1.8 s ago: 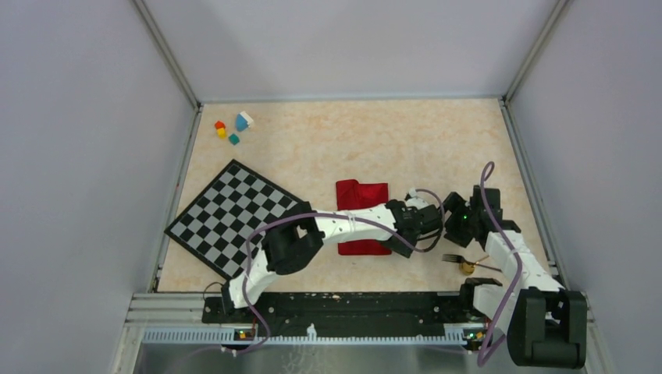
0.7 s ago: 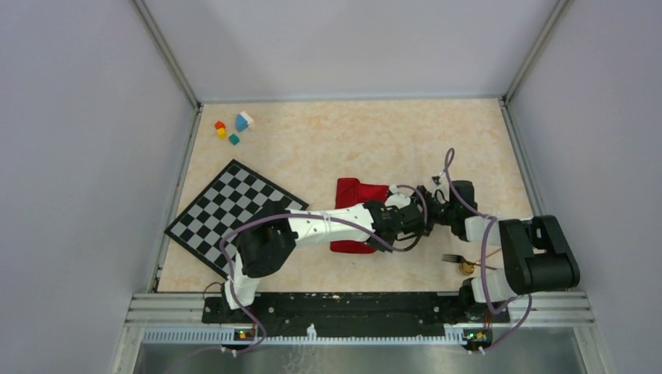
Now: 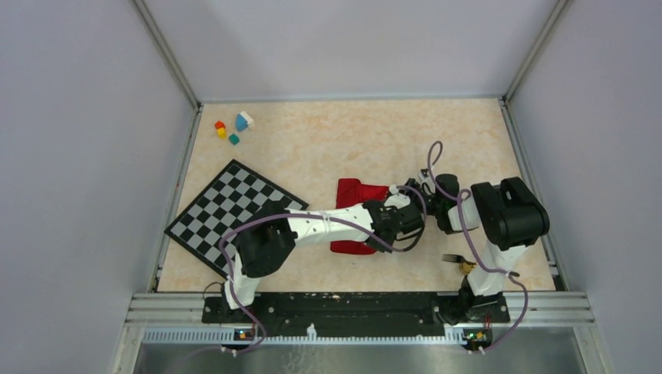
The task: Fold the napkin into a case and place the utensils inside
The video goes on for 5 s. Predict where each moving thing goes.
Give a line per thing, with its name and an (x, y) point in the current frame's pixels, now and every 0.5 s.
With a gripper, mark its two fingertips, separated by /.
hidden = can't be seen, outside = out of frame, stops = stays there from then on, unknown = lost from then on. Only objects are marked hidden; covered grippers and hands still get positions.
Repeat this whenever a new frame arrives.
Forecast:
red napkin: (360, 216) (360, 216) (364, 214) (369, 212) (373, 211) (371, 212) (366, 211) (363, 210) (361, 209) stops
robot's left gripper: (376, 244)/(376, 244) (376, 245)/(376, 245) (362, 212)/(381, 213) (362, 189)/(363, 189) (363, 193)/(363, 193) (364, 194)/(364, 194) (362, 196)/(362, 196) (354, 197)/(357, 196) (345, 212)/(348, 211) stops
robot's right gripper: (379, 204)/(384, 211) (380, 203)/(381, 203) (380, 203)/(380, 203) (389, 194)/(389, 194) (386, 188)/(386, 188) (362, 190)/(362, 190) (358, 190)/(359, 190) (360, 190)/(360, 190) (360, 189)/(360, 190) (354, 188)/(354, 188) (349, 187)/(349, 187)

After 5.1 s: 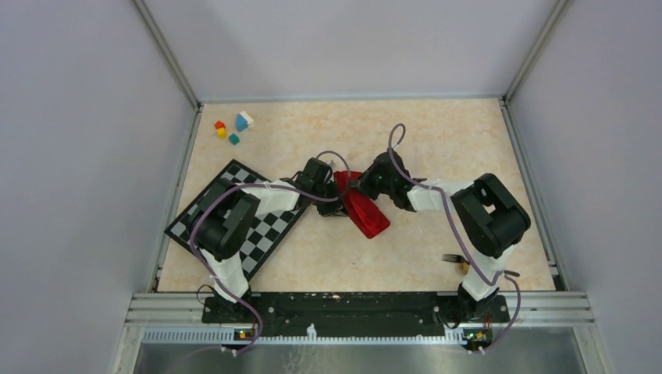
robot's left gripper: (348, 214)/(348, 214) (338, 213)/(352, 210) (342, 207)/(361, 202) (342, 203)/(349, 201) (344, 204)/(348, 203) (346, 204)/(348, 203) (346, 204)/(348, 203) (346, 204)/(348, 203) (321, 200)/(329, 197) (321, 190)/(327, 188) (329, 198)/(336, 195)
robot's right gripper: (348, 185)/(348, 185) (349, 186)/(349, 187) (349, 186)/(349, 186) (345, 187)/(348, 190) (364, 185)/(370, 188) (361, 202)/(371, 206) (352, 175)/(359, 176) (350, 175)/(352, 176) (346, 176)/(346, 176) (340, 179)/(340, 179) (339, 180)/(339, 180)

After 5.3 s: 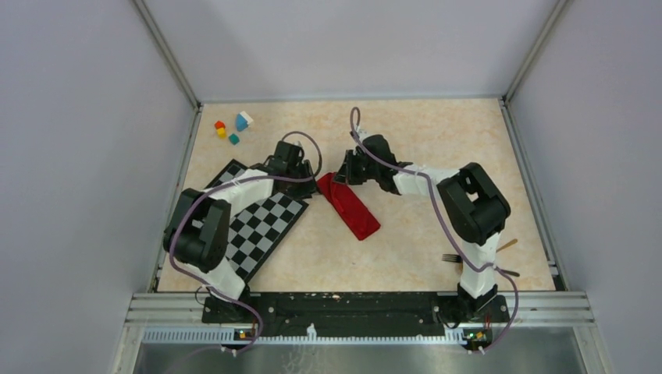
red napkin: (349, 206) (341, 208) (341, 208) (339, 206) (346, 210) (360, 219) (369, 225) stops
robot's left gripper: (313, 196)/(321, 193) (292, 193)/(301, 189) (296, 193)/(311, 187) (306, 181)/(321, 177) (317, 189)/(322, 188) (332, 196)/(341, 195) (306, 187)/(321, 183) (302, 200)/(317, 196) (302, 201)/(318, 197) (302, 200)/(318, 196) (320, 209)/(332, 206)
robot's right gripper: (333, 180)/(333, 179) (311, 184)/(318, 183) (314, 179)/(325, 180) (347, 217)/(348, 217) (370, 234)/(370, 234) (370, 227)/(381, 224) (340, 201)/(350, 195) (340, 208)/(349, 199) (340, 209)/(345, 203) (342, 207)/(342, 207) (341, 200)/(341, 200)

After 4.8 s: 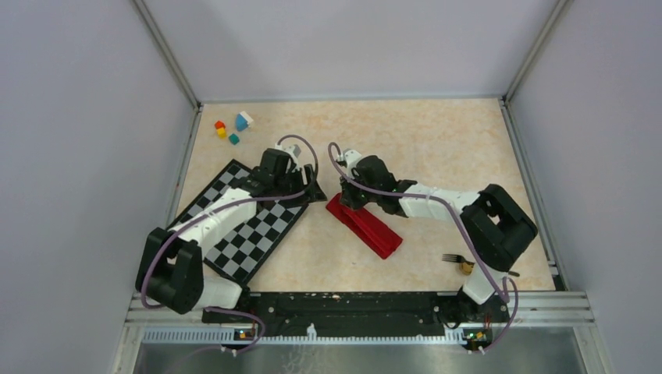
robot's left gripper: (309, 203)/(326, 198) (330, 214)/(334, 213) (338, 211)/(343, 210) (336, 212)/(343, 211) (339, 211)/(339, 211) (337, 211)/(337, 211) (340, 210)/(340, 210) (338, 209)/(338, 209) (332, 208)/(338, 208) (311, 202)/(323, 198) (321, 213)/(322, 213)
robot's right gripper: (340, 201)/(341, 200) (344, 203)/(344, 203) (346, 203)/(347, 203) (348, 204)/(348, 204) (348, 204)/(348, 204) (347, 211)/(347, 211) (345, 217)/(345, 217) (333, 211)/(333, 211) (333, 210)/(334, 211) (328, 209)/(331, 210) (333, 210)/(334, 210)

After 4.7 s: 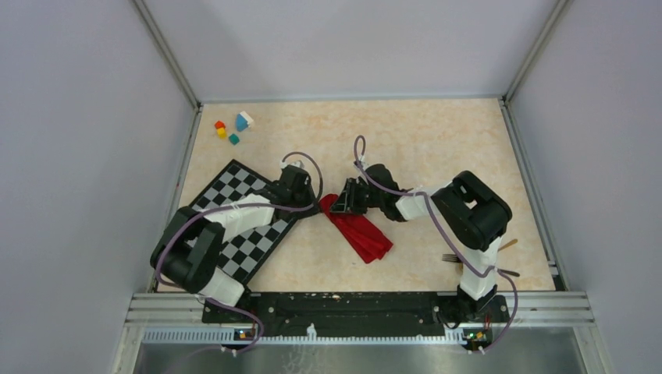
robot's left gripper: (317, 212)/(321, 210) (327, 211)/(327, 211) (322, 213)/(330, 210) (323, 194)/(332, 192) (330, 200)/(333, 200) (321, 198)/(332, 196) (329, 226)/(332, 225) (343, 228)/(345, 228) (319, 220)/(323, 219) (326, 218)/(330, 217) (326, 219)/(330, 218)
robot's right gripper: (330, 209)/(334, 210) (329, 208)/(329, 209) (334, 208)/(338, 209) (338, 212)/(339, 212) (328, 207)/(329, 208) (339, 211)/(344, 211) (343, 211)/(344, 211) (336, 204)/(337, 205) (342, 207)/(342, 207) (331, 212)/(331, 212) (340, 204)/(341, 205)

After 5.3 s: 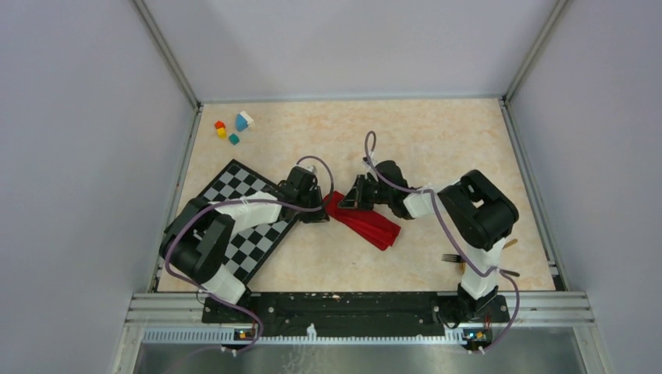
red napkin: (363, 221) (361, 219) (361, 219) (359, 219) (357, 222) (356, 224) (356, 224) (355, 223) (331, 222) (346, 229) (354, 229)
robot's left gripper: (324, 219)/(327, 218) (327, 216)/(330, 215) (320, 216)/(326, 215) (333, 202)/(337, 201) (330, 198)/(341, 196) (312, 225)/(325, 223) (320, 233)/(330, 229) (316, 233)/(327, 230) (302, 221)/(312, 218) (303, 218)/(314, 215) (323, 219)/(332, 216)
robot's right gripper: (337, 205)/(338, 205) (326, 207)/(326, 207) (343, 206)/(345, 206) (351, 223)/(352, 223) (354, 217)/(365, 214) (349, 229)/(359, 221) (349, 238)/(361, 226) (354, 229)/(355, 229) (336, 222)/(336, 222) (353, 231)/(353, 231) (365, 220)/(375, 221)

